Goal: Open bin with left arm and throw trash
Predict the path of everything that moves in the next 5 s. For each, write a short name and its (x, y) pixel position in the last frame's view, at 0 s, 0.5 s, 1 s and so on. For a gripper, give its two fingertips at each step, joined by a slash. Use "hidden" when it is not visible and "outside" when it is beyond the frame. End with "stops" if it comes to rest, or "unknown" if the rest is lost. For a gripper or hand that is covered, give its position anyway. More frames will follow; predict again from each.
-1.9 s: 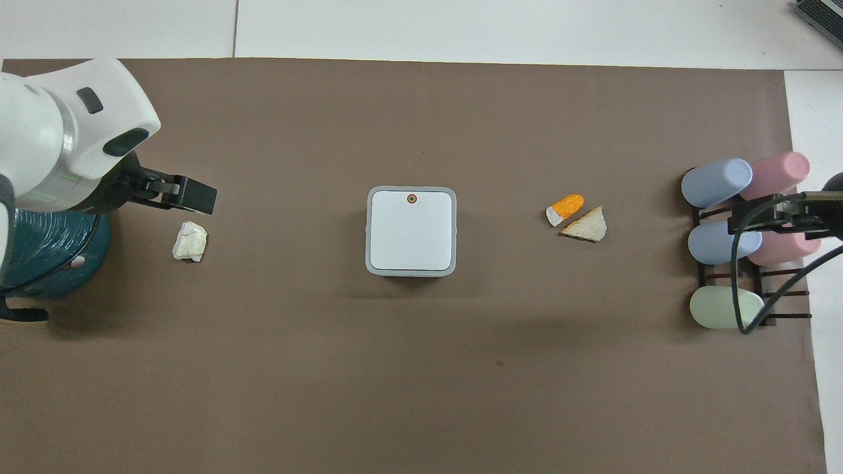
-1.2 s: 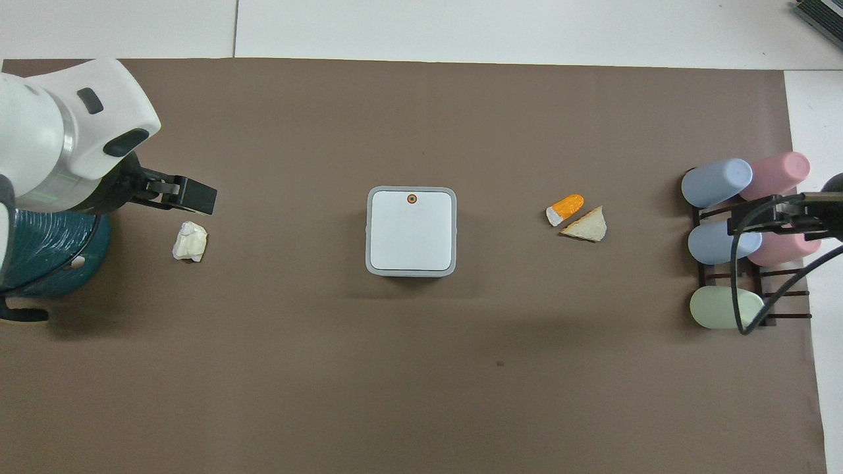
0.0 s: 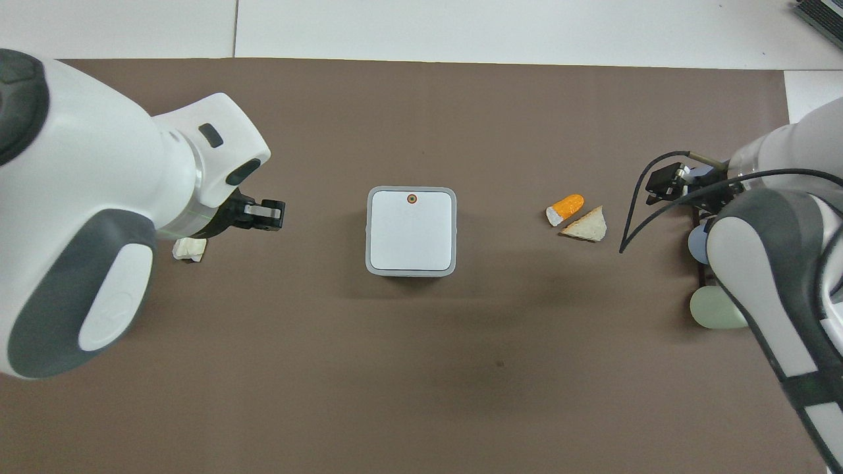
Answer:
white bin lid: (411, 230) (411, 230) (411, 230) (411, 230) (411, 230) (411, 230) (411, 230) (411, 230) (411, 240) (411, 263) (411, 263)
orange and white food piece: (565, 208) (565, 208) (565, 208) (565, 208) (565, 208) (565, 211) (570, 201) (582, 200) (592, 204) (570, 211) (525, 215)
robot's left gripper: (262, 218)/(223, 214) (332, 222)/(332, 222) (389, 199)/(388, 200) (406, 192)/(405, 192) (413, 196)/(412, 196) (414, 196)/(413, 197) (414, 197)/(413, 197) (409, 201)/(409, 201) (390, 212)/(389, 212) (336, 226)/(335, 226) (214, 183)/(210, 183)
robot's right gripper: (711, 225)/(656, 200) (627, 213)/(585, 183) (595, 223)/(561, 190) (588, 231)/(557, 198) (575, 226)/(552, 200) (568, 220)/(556, 206) (573, 206)/(558, 193) (591, 201)/(572, 193) (606, 202)/(585, 196) (559, 213)/(537, 210) (477, 211)/(456, 203)

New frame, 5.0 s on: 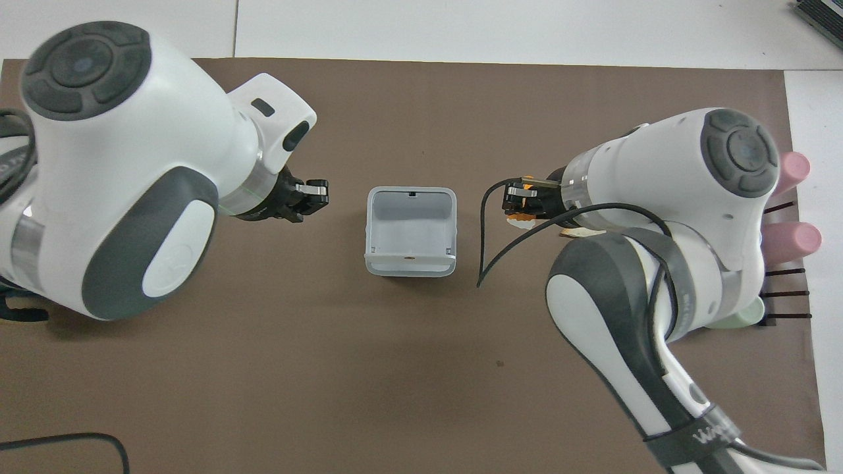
orange and white food piece: (524, 215) (448, 216) (410, 233) (391, 241) stops
crumpled white paper: hidden (190, 241) (190, 241) (190, 241) (190, 241) (190, 241) (190, 240) (191, 228) (221, 221) (329, 219) (408, 218)
robot's left gripper: (212, 182)/(207, 182) (219, 178)/(172, 174) (199, 191)/(150, 185) (201, 215)/(156, 209) (216, 231)/(174, 227) (212, 240)/(170, 236) (199, 241)/(185, 239) (200, 222)/(194, 221) (277, 189)/(271, 189) (383, 204)/(378, 206) (417, 204)/(392, 213)
robot's right gripper: (476, 211)/(456, 203) (438, 222)/(420, 213) (430, 228)/(410, 217) (441, 231)/(397, 207) (505, 186)/(457, 166) (630, 172)/(578, 157) (650, 189)/(600, 181) (632, 210)/(586, 203) (617, 218)/(574, 211) (607, 217)/(573, 213) (595, 216)/(583, 214)

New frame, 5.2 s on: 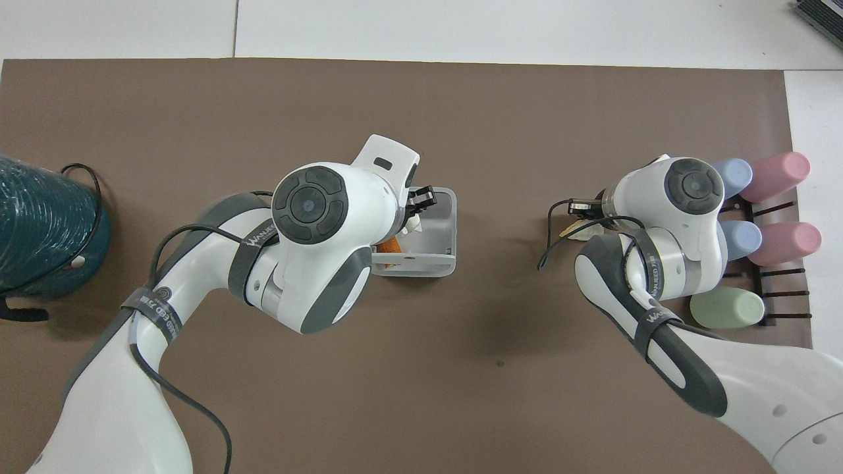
crumpled white paper: (410, 219) (418, 226) (418, 226) (418, 226) (418, 226) (418, 226) (430, 229) stops
triangular bread piece: (586, 225) (586, 220) (585, 196) (474, 185) (425, 201) (414, 212) (412, 222) stops
robot's left gripper: (422, 200)/(384, 215) (398, 186)/(348, 206) (275, 188)/(215, 193) (169, 213)/(101, 204) (186, 229)/(120, 219) (177, 223)/(112, 215) (152, 219)/(82, 212) (147, 213)/(73, 207) (144, 206)/(69, 201) (146, 207)/(72, 195) (148, 206)/(74, 194)
robot's right gripper: (595, 216)/(585, 215) (596, 196)/(590, 195) (583, 159)/(578, 156) (487, 169)/(482, 165) (435, 194)/(429, 190) (431, 203)/(421, 196) (448, 215)/(411, 185) (507, 178)/(462, 153) (610, 148)/(559, 137) (703, 157)/(643, 148) (798, 196)/(728, 188)

